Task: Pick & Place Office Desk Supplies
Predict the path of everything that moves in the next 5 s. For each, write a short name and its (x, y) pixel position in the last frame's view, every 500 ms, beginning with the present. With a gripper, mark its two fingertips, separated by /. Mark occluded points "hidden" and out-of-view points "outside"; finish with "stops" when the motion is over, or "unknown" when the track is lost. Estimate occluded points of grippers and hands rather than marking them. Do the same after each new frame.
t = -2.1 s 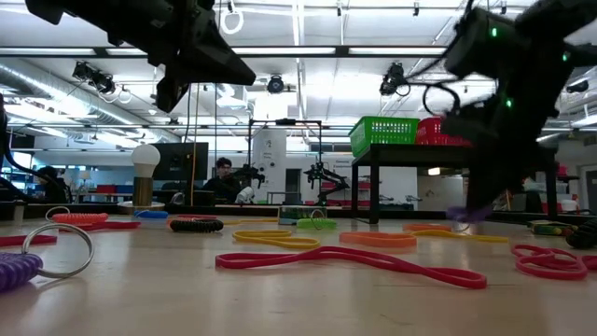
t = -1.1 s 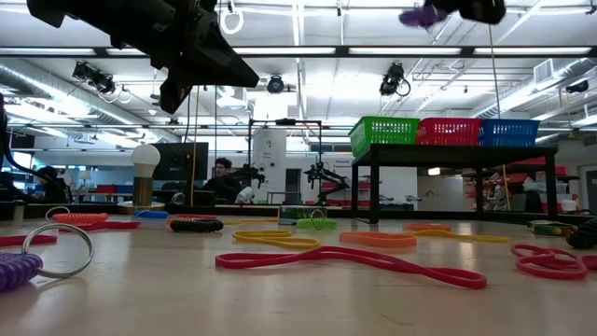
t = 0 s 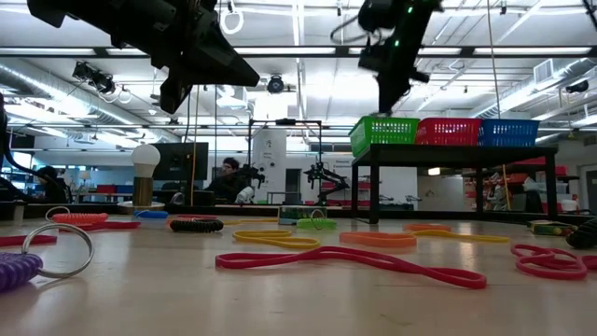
red rubber band: (21, 240) (21, 240) (21, 240) (21, 240) (21, 240) (21, 240) (21, 240) (21, 240) (21, 240) (21, 235) (22, 227)
robot's left gripper: (258, 82)/(258, 81) (258, 81)/(258, 81) (258, 81)/(258, 81) (258, 81)/(258, 81) (257, 82)/(258, 82) (259, 98)/(259, 97) (243, 137)/(243, 137) (80, 151)/(81, 146) outside outside outside/(4, 252)
robot's right gripper: (381, 113)/(382, 113) (377, 133)/(382, 133) (386, 87)/(391, 89) (396, 29)/(396, 30) (422, 74)/(421, 75) (431, 124)/(431, 124) (419, 125)/(419, 126) (415, 124)/(415, 130) (409, 131)/(410, 137) (412, 134)/(412, 138) (415, 135)/(414, 139)

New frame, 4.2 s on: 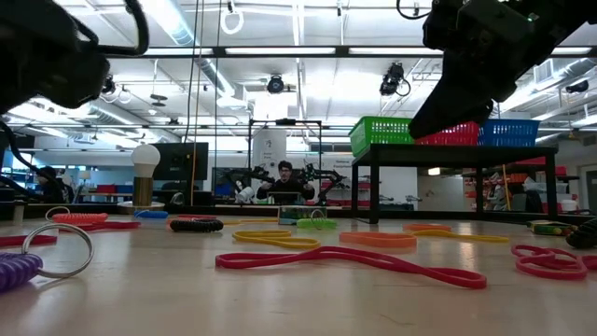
red rubber band: (21, 240) (21, 232) (22, 224) (22, 216) (142, 166) (244, 124) (273, 113) (302, 102) (307, 93) (307, 84) (310, 73)
robot's left gripper: outside outside outside (40, 210)/(42, 209) (200, 82)/(200, 82) (265, 75)/(265, 75) (308, 70)/(308, 70) (310, 63)/(310, 63) (310, 62)/(310, 62) (310, 58)/(312, 49) (295, 45)/(297, 34)
robot's right gripper: (410, 132)/(411, 138) (414, 134)/(413, 139) (415, 135)/(413, 139) (415, 135)/(413, 139) (411, 135)/(410, 139) (387, 109)/(389, 117) (374, 67)/(377, 93) (346, 38)/(350, 69) (300, 47)/(302, 74) (302, 70)/(302, 71) (324, 65)/(324, 66)

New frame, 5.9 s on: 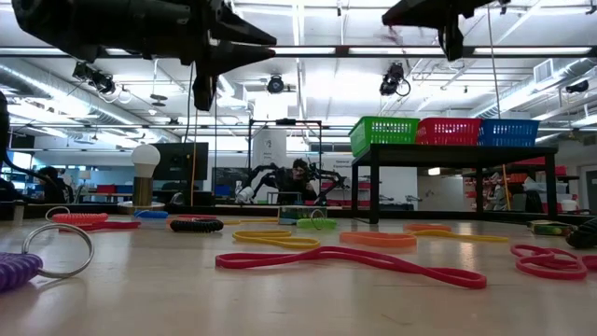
red rubber band: (394, 39) (405, 50) (427, 101) (433, 118) hidden hidden hidden hidden hidden hidden hidden
robot's left gripper: (275, 52)/(276, 41) (273, 47)/(275, 34) (275, 43)/(276, 31) (276, 34)/(276, 21) (278, 34)/(278, 24) (277, 46)/(277, 45) (266, 85)/(266, 84) (262, 93)/(263, 92) (260, 93)/(260, 92) stops
robot's right gripper: (382, 20)/(382, 21) (404, 25)/(405, 25) (424, 79)/(425, 79) (429, 115)/(432, 116) (422, 114)/(436, 118) (416, 99)/(435, 106) (436, 47)/(437, 48) (505, 53)/(505, 54) outside outside outside

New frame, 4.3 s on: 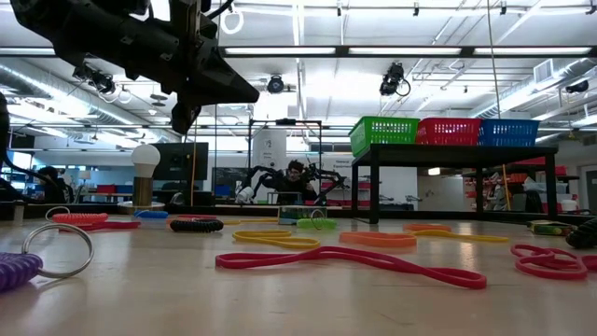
robot's left gripper: (258, 97)/(258, 97) (258, 97)/(258, 96) (258, 97)/(258, 96) (258, 97)/(258, 96) (258, 96)/(258, 96) (257, 37)/(257, 36) (229, 37)/(229, 21) (250, 36)/outside (267, 15)/outside (290, 7)/outside outside
robot's right gripper: outside outside outside outside outside (572, 44)/(551, 61) (316, 39)/(318, 53) outside outside outside outside

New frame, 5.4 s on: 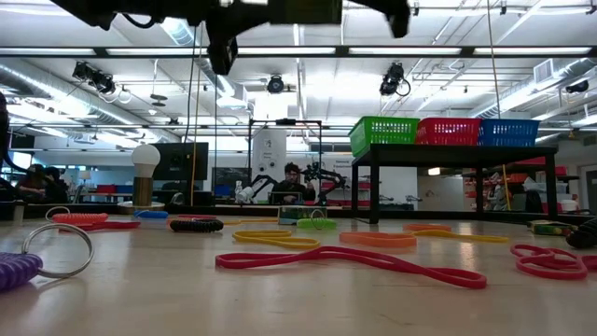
yellow Crayola crayon box: (305, 5) (322, 36) (340, 40) (344, 34) (357, 27) (406, 33) (443, 82) (463, 106) (467, 112) stops
robot's left gripper: (288, 10)/outside (300, 54)/(302, 36) (318, 58)/(322, 40) (320, 55)/(324, 38) (320, 48)/(332, 15) (295, 31)/(301, 8) (293, 21)/(295, 12) (287, 15)/(288, 5) (287, 13)/(288, 3) (287, 12)/(288, 2) (285, 5)/outside
robot's right gripper: outside outside/(364, 7) outside/(351, 27) (354, 2)/(347, 34) (361, 6)/(357, 20) (413, 21)/(410, 25) (444, 79)/(445, 78) (462, 102)/(461, 101) (468, 111)/(466, 110) stops

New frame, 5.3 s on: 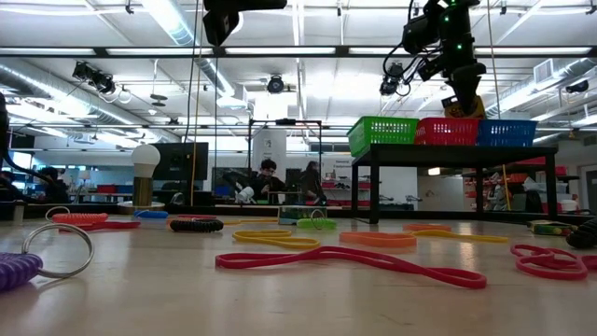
yellow Crayola crayon box: (465, 114) (474, 120) stops
black coil keychain: (196, 225) (196, 225) (196, 225) (196, 225) (196, 225) (196, 225) (196, 225) (195, 225) (193, 226) (218, 193) (321, 97)
robot's left gripper: (285, 4)/outside (284, 1)/outside (284, 1)/outside (285, 1)/outside (285, 5)/outside (288, 25)/(288, 24) (252, 111)/(254, 109) (199, 195)/(212, 190) (179, 230)/(190, 229) (226, 194)/(227, 193) (315, 111)/(316, 109)
robot's right gripper: (467, 111)/(465, 110) (467, 111)/(465, 109) (473, 103)/(473, 102) (465, 96)/(469, 96) (445, 71)/(447, 71) (397, 27)/(398, 28) (427, 59)/(428, 60) (430, 62)/(430, 62) (429, 60)/(429, 61) (429, 59)/(429, 60) (366, 47)/(372, 60)

